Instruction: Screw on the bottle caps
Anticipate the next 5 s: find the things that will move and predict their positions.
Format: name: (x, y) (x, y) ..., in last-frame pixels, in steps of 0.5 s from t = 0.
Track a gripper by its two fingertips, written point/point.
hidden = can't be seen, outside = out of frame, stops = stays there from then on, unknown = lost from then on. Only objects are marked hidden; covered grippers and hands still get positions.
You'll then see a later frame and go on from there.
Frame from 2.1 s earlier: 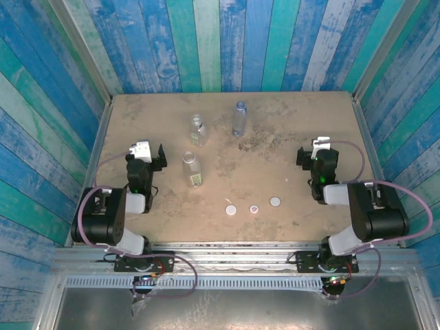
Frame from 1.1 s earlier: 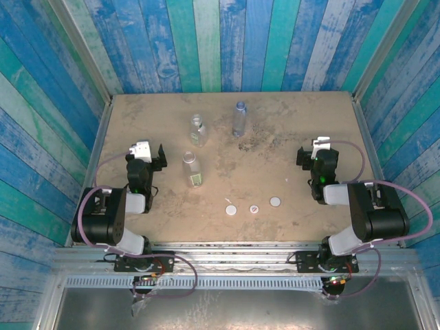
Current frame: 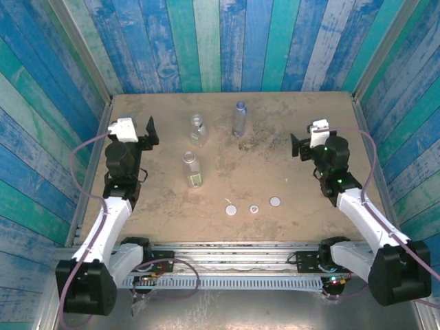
clear bottle with green label: (192, 170) (192, 170) (192, 170) (192, 170) (192, 170) (192, 170) (192, 170) (194, 171) (197, 173) (199, 175) (200, 175)
robot's left gripper: (125, 121)/(152, 119) (165, 129)/(190, 139) (176, 152)/(199, 160) (177, 161)/(199, 168) (181, 163)/(203, 171) (183, 162)/(204, 170) (185, 163)/(202, 169) (187, 163)/(202, 169) (193, 167)/(208, 176) stops
robot's right gripper: (292, 135)/(319, 128) (250, 157)/(271, 140) (243, 157)/(264, 139) (242, 154)/(263, 137) (242, 152)/(263, 136) (241, 153)/(263, 137) (240, 154)/(261, 138) (239, 155)/(260, 139) (227, 196)/(240, 178) (229, 215)/(238, 200) (228, 214)/(236, 201)

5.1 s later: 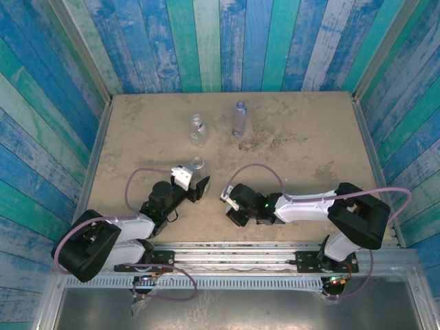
clear bottle with green label: (200, 175) (201, 176) (204, 178) (210, 180) (215, 180) (216, 181) (217, 181) stops
large white bottle cap: (231, 210) (231, 209) (230, 202) (229, 188) (220, 168) (214, 167) (214, 166) (216, 167) (219, 168) stops
robot's left gripper: (195, 168)/(208, 177) (195, 168)/(209, 178) (199, 170)/(211, 180) (207, 171)/(218, 183) (212, 171)/(222, 184) (214, 172)/(223, 185) (215, 172)/(223, 185) (216, 173)/(223, 186) (219, 174)/(226, 186) (220, 174)/(226, 186) (218, 175)/(226, 191)
robot's right gripper: (228, 214)/(236, 203) (229, 214)/(235, 206) (228, 209)/(234, 201) (227, 195)/(234, 186) (216, 169)/(224, 160) (210, 172)/(217, 163) (213, 171)/(220, 163) (211, 176)/(222, 164) (219, 171)/(235, 156) (221, 166)/(232, 158) (218, 169)/(227, 163)

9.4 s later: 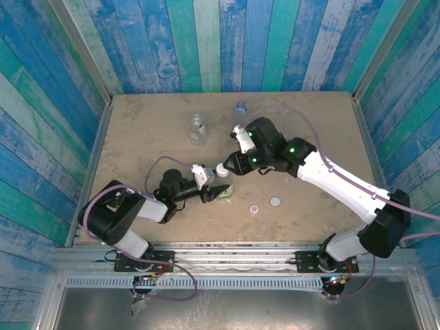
robot's right gripper: (224, 166)/(232, 162) (225, 168)/(228, 166) (227, 169)/(232, 167) (226, 166)/(228, 165) (230, 175)/(236, 170) (237, 176)/(239, 157) (229, 178)/(227, 162) (229, 179)/(227, 167) (228, 178)/(228, 168) (225, 173)/(232, 167) (233, 183)/(240, 164)

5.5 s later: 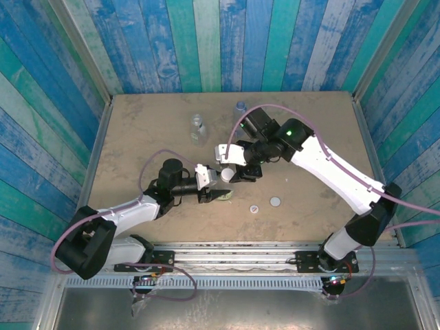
large white bottle cap: (228, 175) (227, 175) (226, 172) (225, 165) (226, 168) (226, 174) (225, 176) (225, 175) (224, 170) (223, 165) (224, 164)
robot's left gripper: (227, 176)/(230, 191) (227, 177)/(229, 191) (226, 176)/(229, 191) (221, 169)/(227, 182) (223, 171)/(228, 184) (226, 178)/(229, 193) (227, 179)/(229, 194) (227, 180)/(229, 195) (224, 172)/(228, 186) (222, 168)/(228, 181) (227, 169)/(230, 184)
robot's right gripper: (231, 181)/(228, 163) (228, 182)/(225, 169) (228, 180)/(226, 170) (222, 169)/(229, 163) (223, 174)/(234, 159) (231, 185)/(227, 164) (228, 185)/(224, 170) (226, 182)/(224, 172) (222, 173)/(226, 164) (221, 169)/(231, 160) (225, 172)/(234, 151)

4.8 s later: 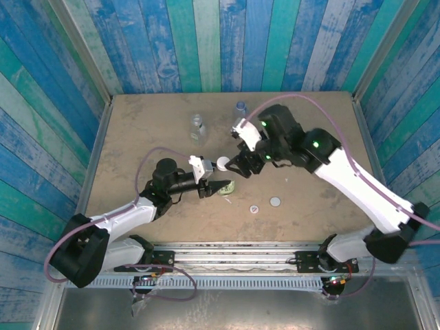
clear bottle with green label: (225, 177) (227, 178) (232, 173) (252, 153) (271, 133) (275, 116) (275, 110) stops
large white bottle cap: (223, 164) (225, 164) (231, 160) (253, 140) (275, 120) (279, 102) (277, 96) stops
robot's left gripper: (225, 168)/(230, 181) (229, 168)/(232, 183) (230, 168)/(233, 183) (225, 158)/(233, 181) (209, 150)/(225, 168) (212, 151)/(228, 167) (214, 152)/(229, 169) (212, 152)/(228, 168) (196, 130)/(218, 139) (182, 110)/(205, 114) (188, 119)/(208, 125)
robot's right gripper: (226, 166)/(238, 149) (221, 172)/(228, 153) (220, 171)/(223, 161) (228, 164)/(233, 155) (268, 125)/(277, 121) (274, 100)/(283, 97) (271, 98)/(279, 95) (266, 100)/(284, 94) (268, 93)/(291, 83) (236, 142)/(252, 122) (238, 150)/(254, 131)

